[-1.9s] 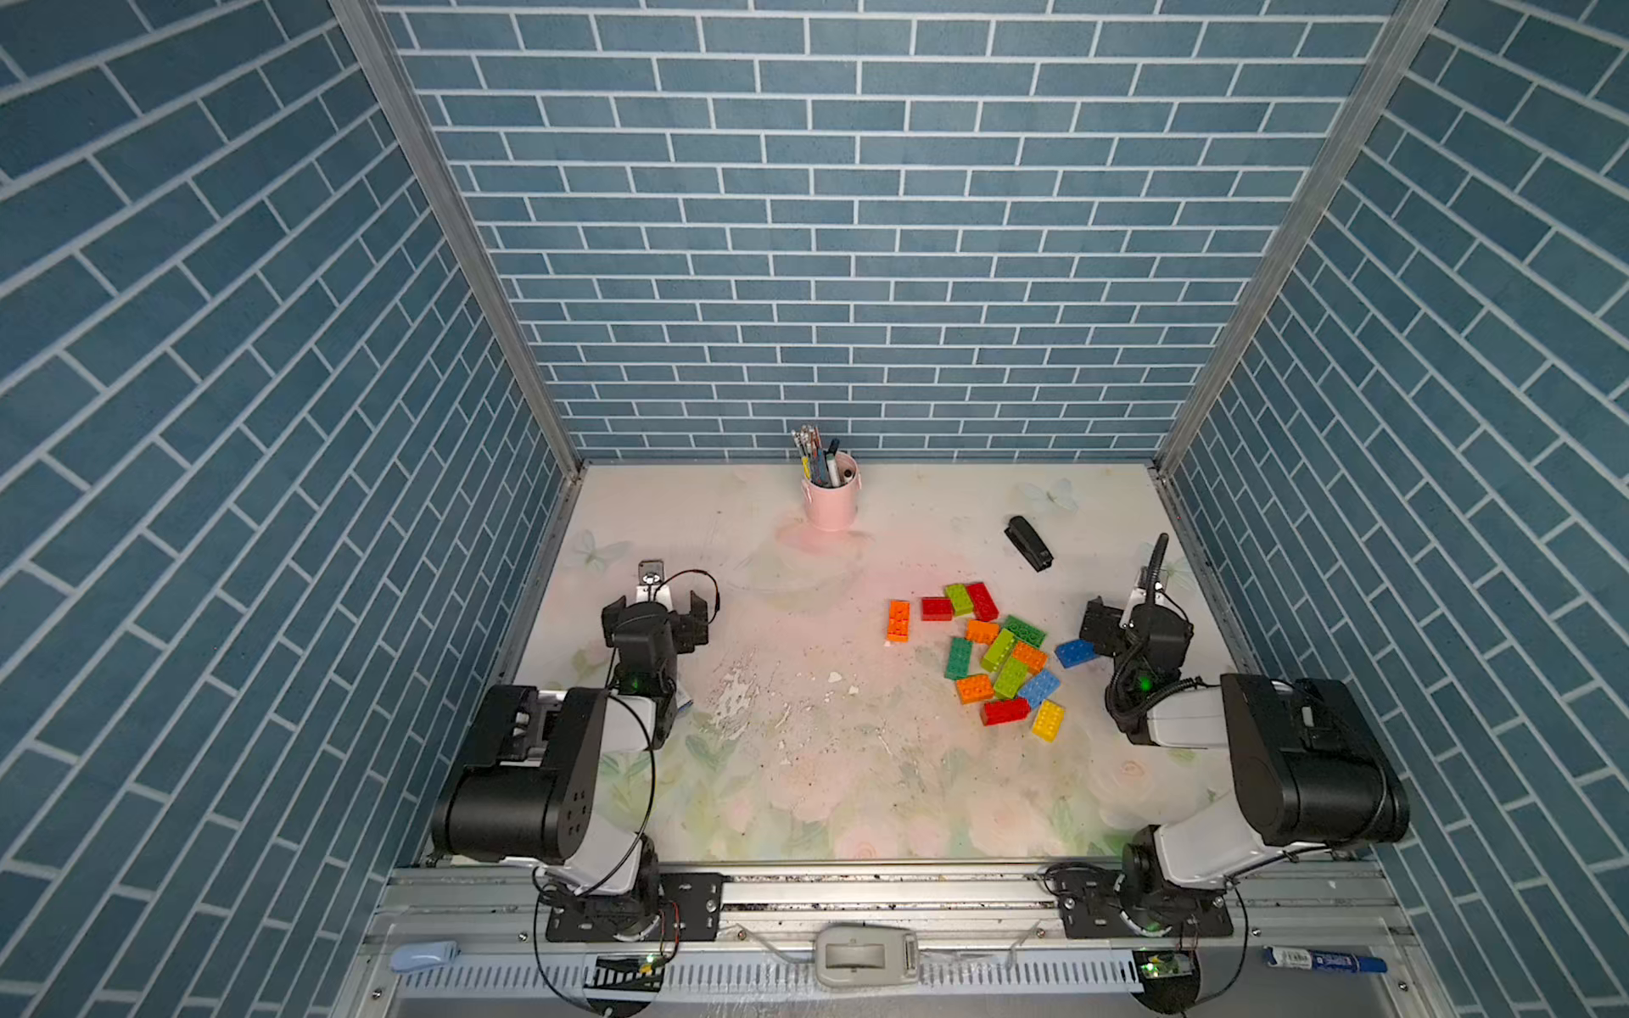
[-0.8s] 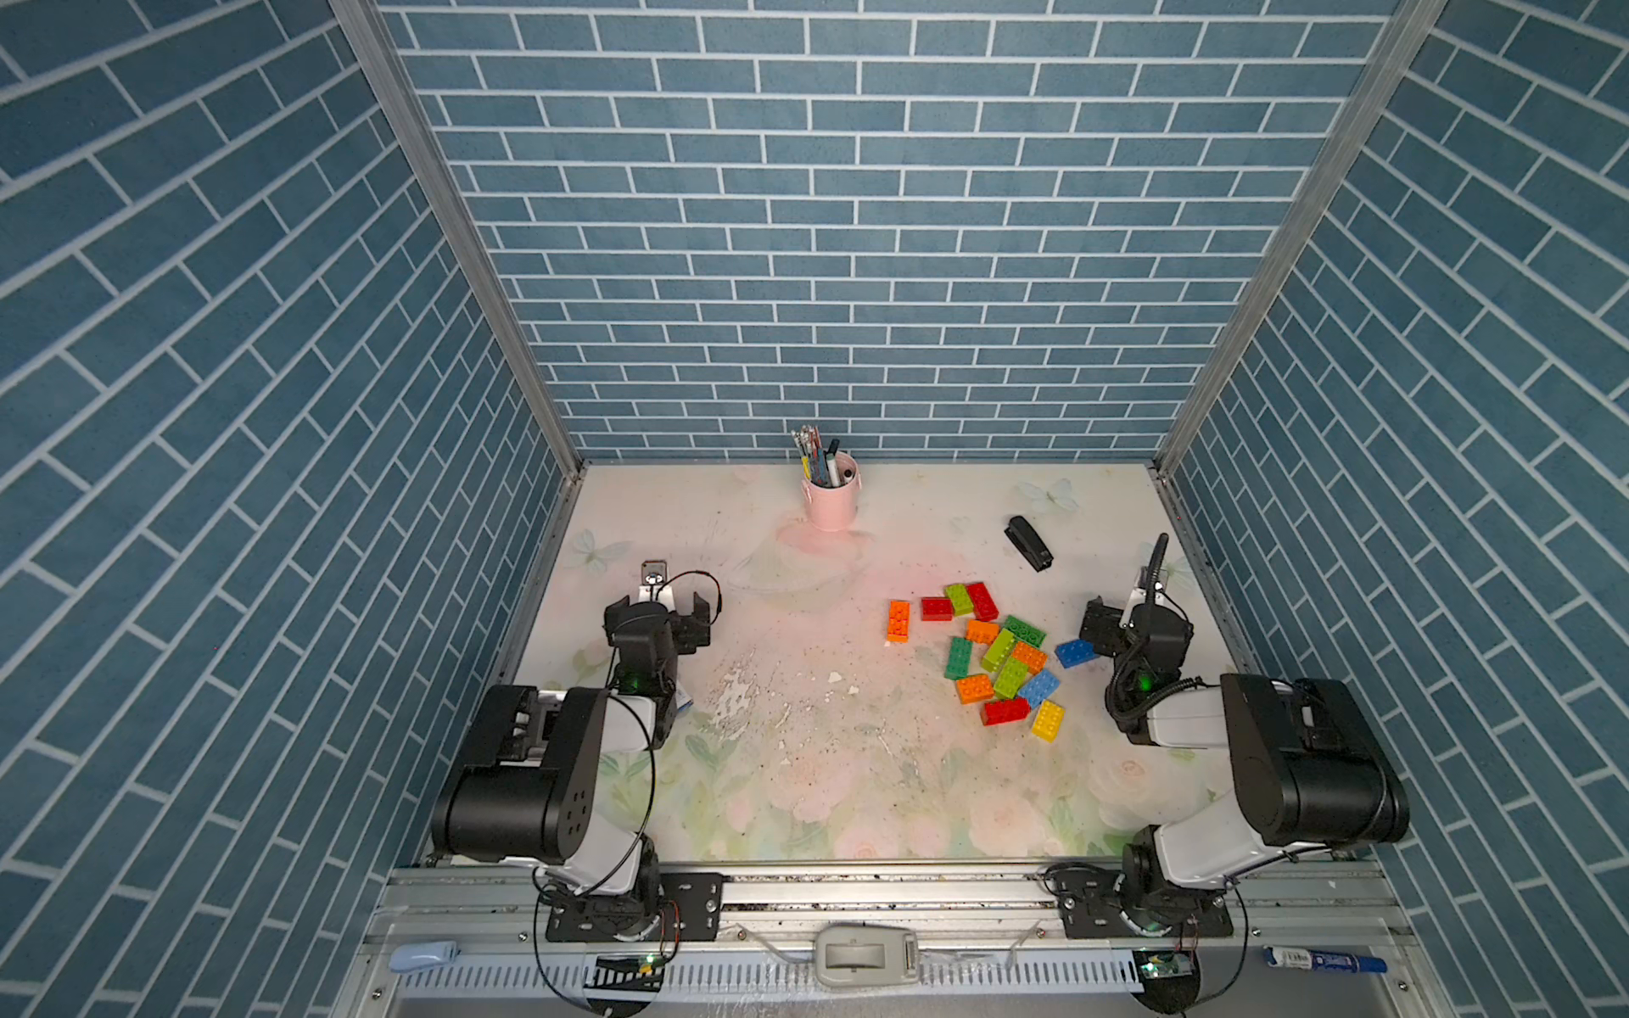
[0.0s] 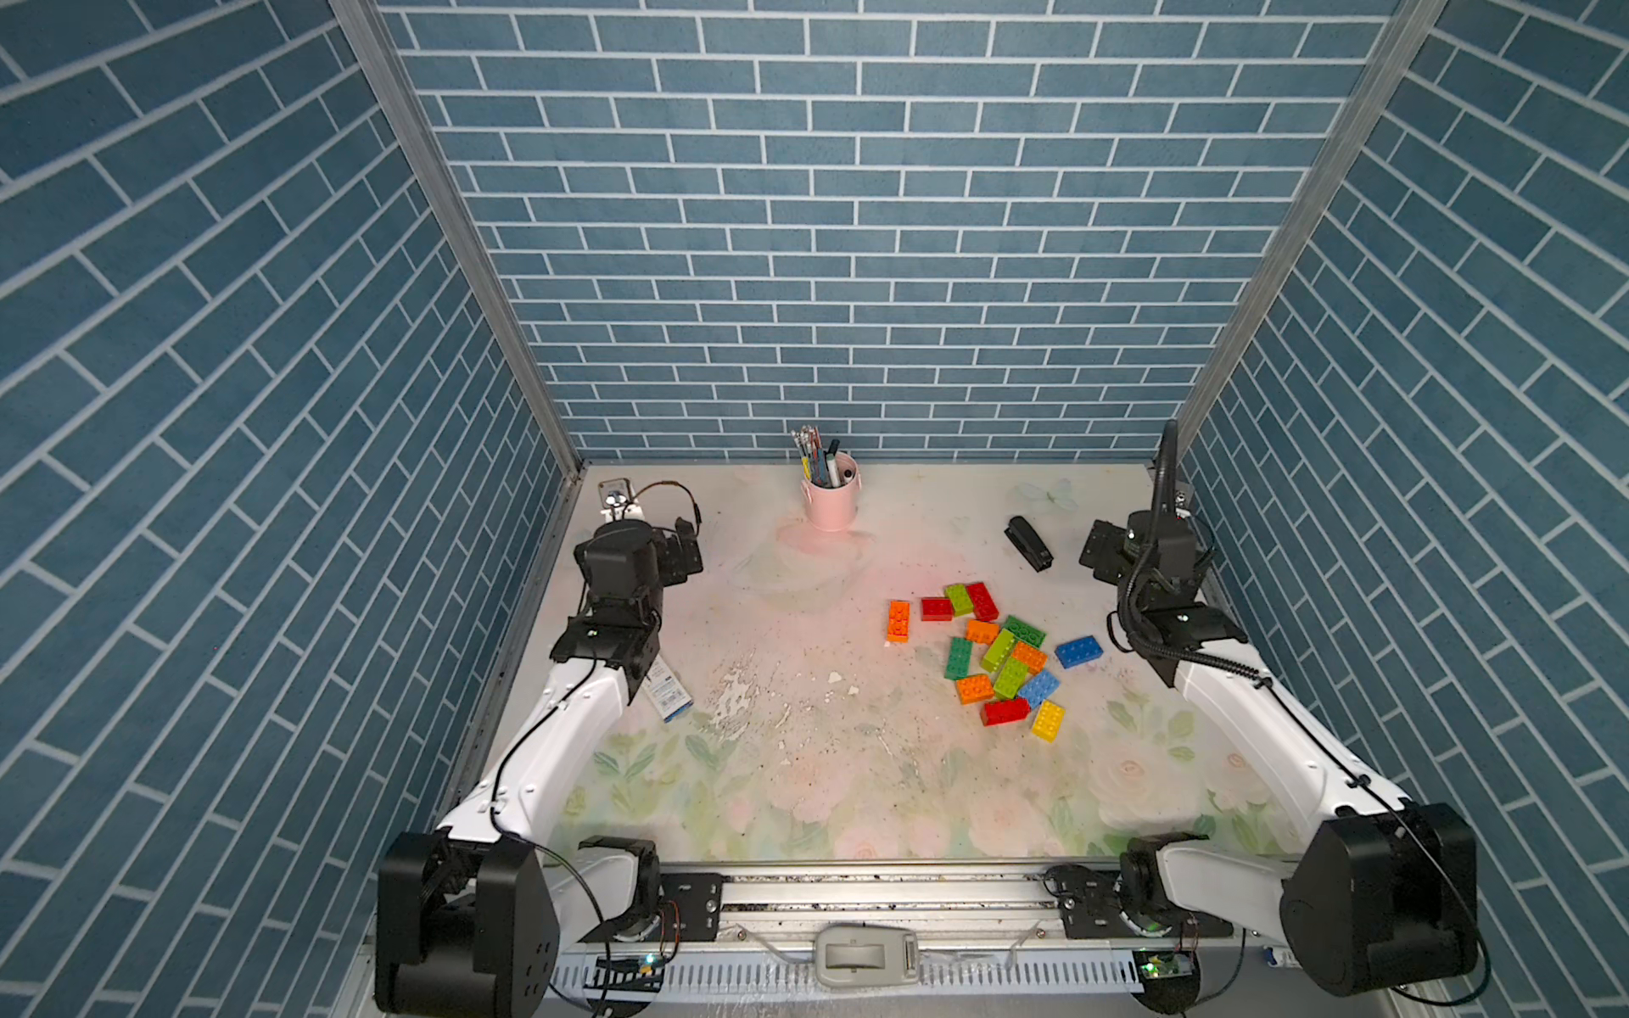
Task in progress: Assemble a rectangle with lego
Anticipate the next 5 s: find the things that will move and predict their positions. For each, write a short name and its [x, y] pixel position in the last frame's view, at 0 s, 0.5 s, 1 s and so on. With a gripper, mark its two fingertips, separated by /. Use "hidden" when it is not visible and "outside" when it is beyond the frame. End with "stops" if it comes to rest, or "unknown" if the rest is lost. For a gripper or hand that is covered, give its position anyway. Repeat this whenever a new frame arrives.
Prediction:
small orange lego brick: [972, 687] [972, 687] [972, 687] [972, 687] [960, 687] [900, 674] [830, 660] [814, 655] hidden hidden hidden
robot's left gripper: [609, 536]/[679, 521] [736, 583]/[793, 584] [749, 605]/[806, 610] [765, 608]/[820, 612] [759, 611]/[814, 614] [718, 615]/[775, 611] [664, 638]/[721, 623] [678, 641]/[739, 627] [749, 656]/[811, 660] [756, 664]/[817, 668] [765, 663]/[824, 668]
robot's right gripper: [1108, 526]/[1177, 549] [998, 605]/[1036, 618] [968, 644]/[990, 648] [967, 671]/[1002, 676] [955, 678]/[985, 681] [912, 680]/[941, 683] [799, 638]/[832, 645] [906, 637]/[949, 651] [1049, 731]/[1091, 750] [1036, 710]/[1071, 727] [1049, 712]/[1065, 719]

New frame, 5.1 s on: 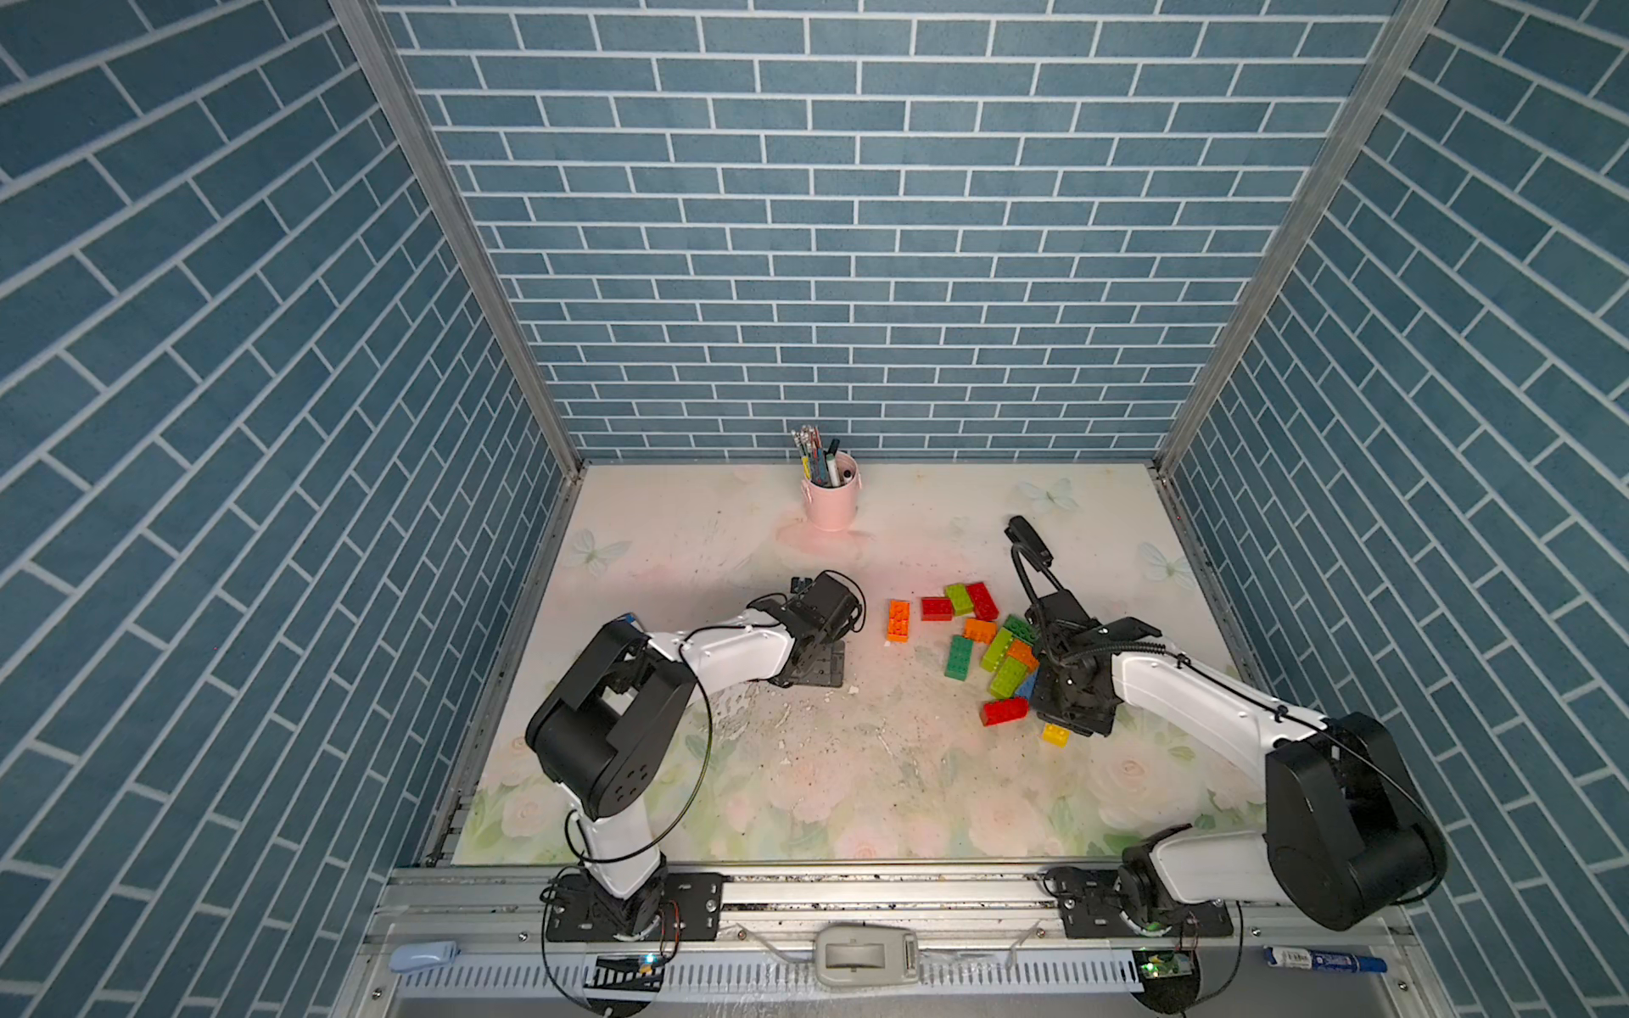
yellow lego brick: [1056, 728] [1061, 736] [1067, 730] hidden hidden hidden hidden hidden hidden hidden [829, 695]
robot's left gripper: [767, 663]/[825, 667] [773, 658]/[832, 663] [774, 650]/[833, 651] [721, 656]/[758, 646] [734, 671]/[766, 660] [731, 670]/[756, 661] [735, 673]/[754, 665] [751, 649]/[767, 643] [796, 639]/[806, 635] [708, 645]/[728, 634] [682, 646]/[703, 634]
robot's right gripper: [1053, 716]/[1069, 722] [1051, 725]/[1081, 736] [1055, 716]/[1077, 722] [917, 646]/[935, 637] [858, 642]/[871, 629] [838, 663]/[849, 649] [812, 689]/[822, 674] [849, 682]/[860, 668] [874, 681]/[888, 669] [841, 695]/[859, 687] [812, 698]/[831, 691]

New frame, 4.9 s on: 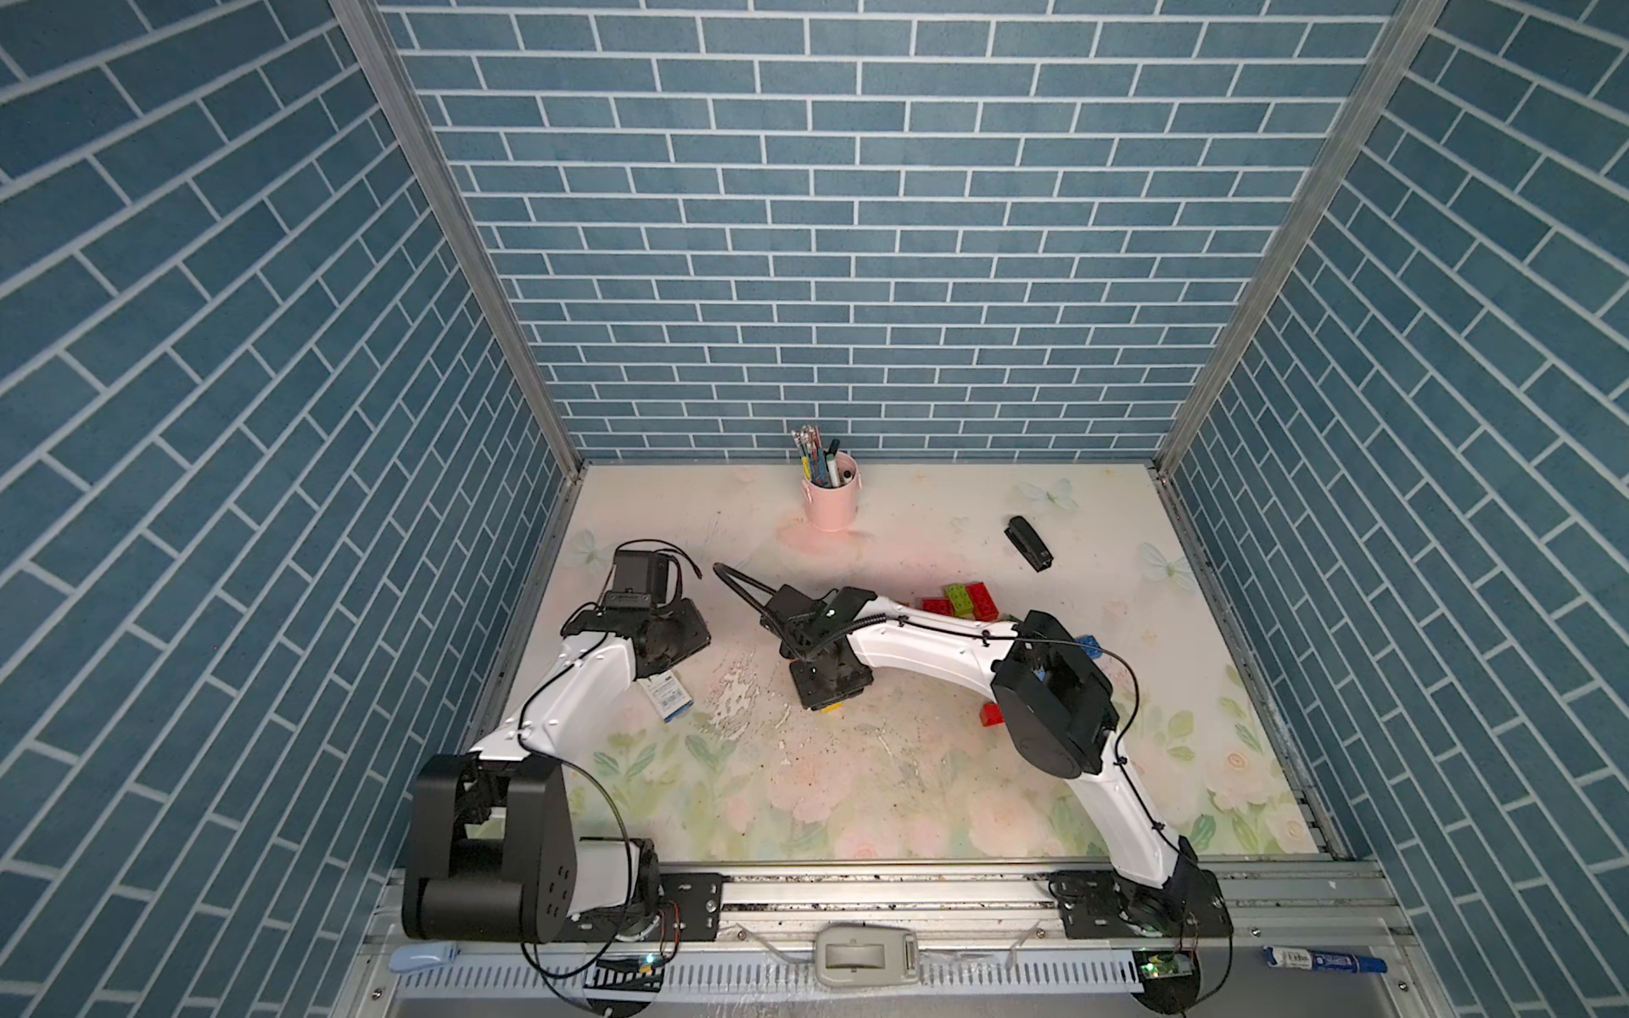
robot's left gripper: [682, 644]/[703, 632] [682, 651]/[703, 638] [674, 651]/[694, 638] [673, 651]/[694, 638] [674, 653]/[694, 639] [674, 655]/[694, 642] [674, 654]/[694, 641] [674, 654]/[694, 641] [674, 654]/[694, 641] [674, 654]/[694, 641] [659, 614]/[697, 596]
robot's right gripper: [814, 699]/[833, 692] [814, 699]/[832, 692] [805, 696]/[824, 689] [805, 694]/[823, 688] [807, 690]/[826, 683] [804, 687]/[823, 682] [803, 686]/[822, 681] [800, 685]/[819, 679] [797, 684]/[817, 678] [788, 687]/[824, 677] [896, 601]/[932, 605]

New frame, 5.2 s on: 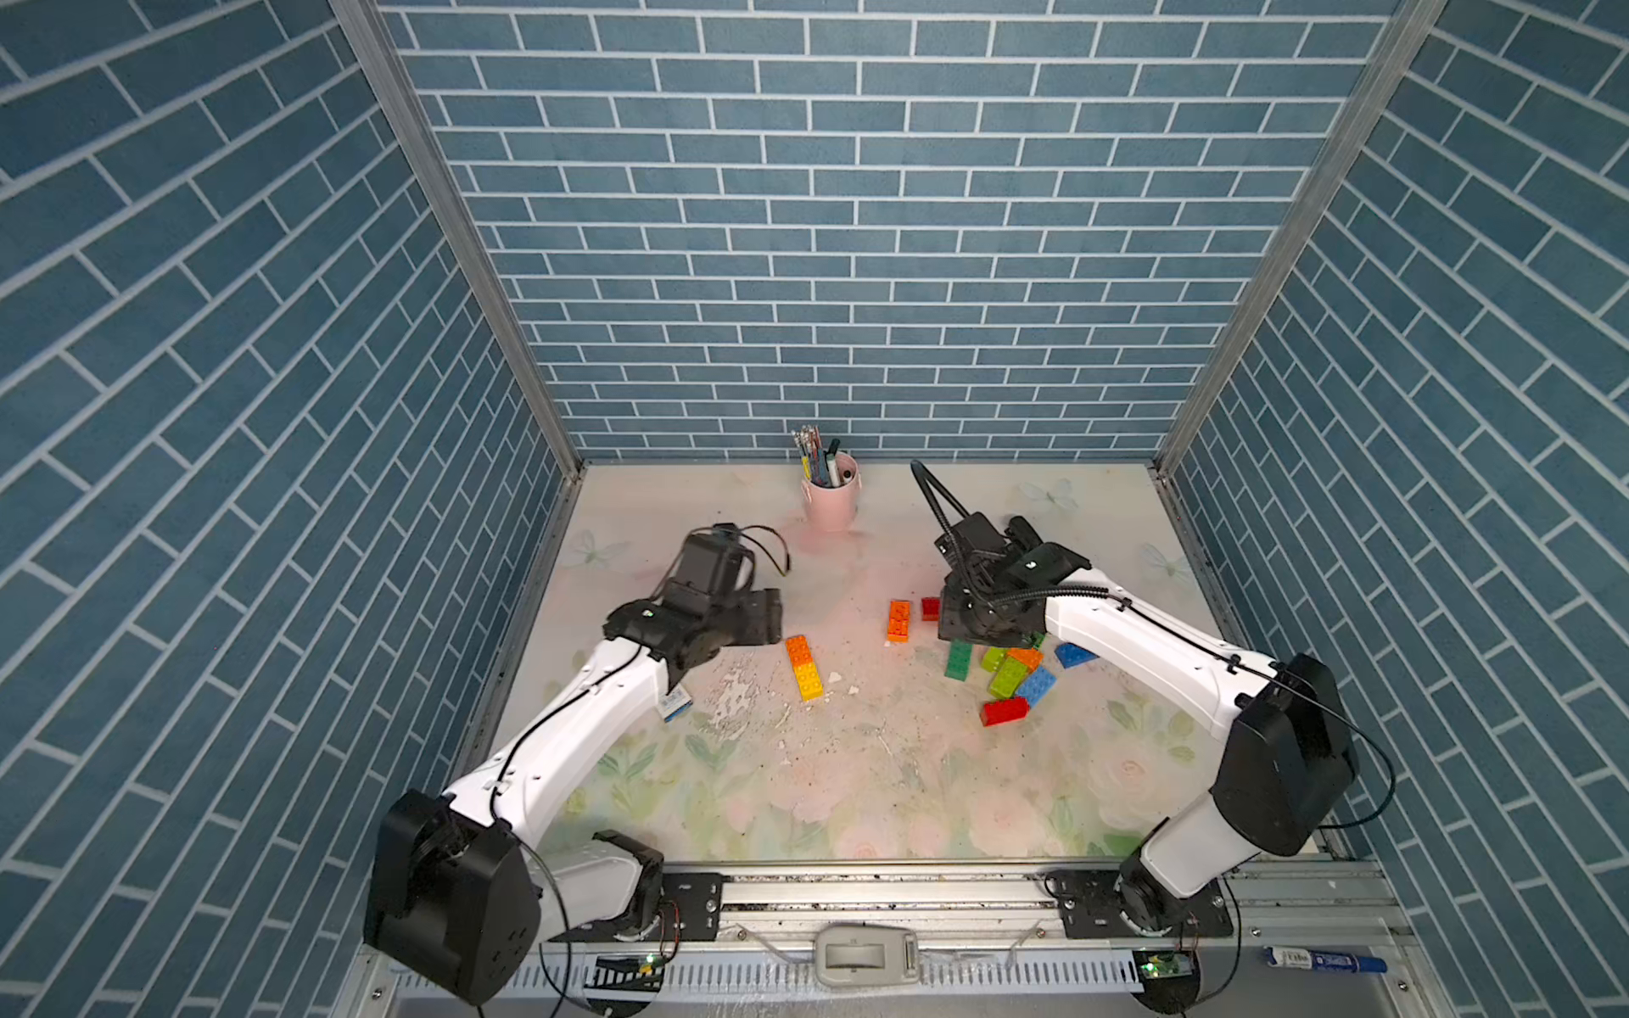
dark green lego brick: [957, 657] [957, 657] [957, 657] [945, 668] [930, 683] [924, 680] [924, 680] [924, 681] [915, 670] [879, 646] [826, 639]
robot's left gripper: [734, 612]/[784, 611] [826, 625]/[874, 644] [797, 616]/[845, 630] [777, 622]/[824, 633] [748, 610]/[795, 616] [735, 617]/[780, 617] [732, 622]/[776, 619] [729, 627]/[771, 623] [726, 629]/[768, 624] [677, 648]/[710, 634] [674, 687]/[718, 670]
robot's right gripper: [947, 624]/[981, 629] [977, 655]/[1008, 661] [941, 650]/[969, 656] [938, 652]/[958, 658] [898, 680]/[929, 694] [906, 661]/[964, 655] [902, 681]/[948, 668] [900, 688]/[943, 673] [903, 691]/[939, 678] [835, 630]/[875, 619] [805, 647]/[844, 635]

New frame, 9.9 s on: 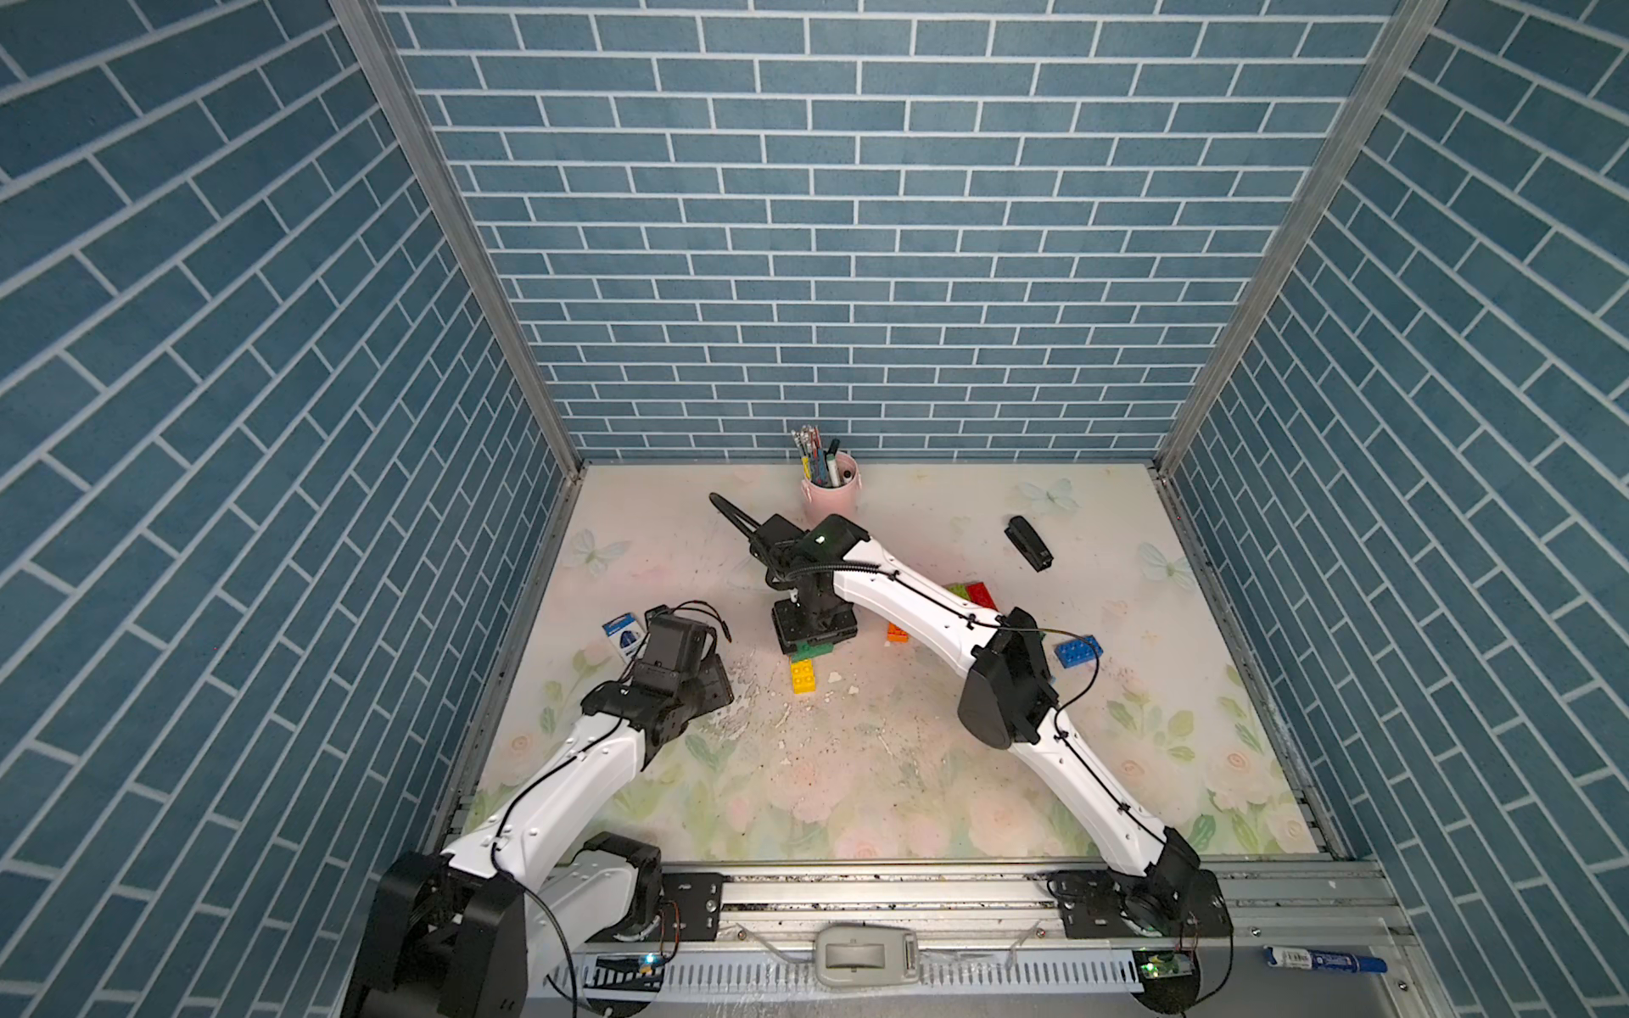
yellow lego brick: [802, 674] [802, 674] [802, 674] [802, 674] [802, 674] [803, 674] [822, 674] [837, 674] stops
dark green lego brick: [809, 649] [809, 652] [809, 654] [809, 654] [809, 654] [811, 654] [830, 653] [845, 654] stops
robot's left gripper: [685, 691]/[723, 677] [685, 691]/[723, 676] [685, 690]/[723, 675] [685, 690]/[723, 676] [695, 689]/[729, 676] [748, 687]/[769, 679] [771, 684]/[784, 679] stops
robot's right gripper: [789, 650]/[828, 640] [790, 656]/[828, 646] [789, 655]/[827, 646] [790, 655]/[828, 647] [790, 655]/[828, 647] [793, 656]/[831, 648] [809, 655]/[847, 647] [828, 657]/[866, 648] stops

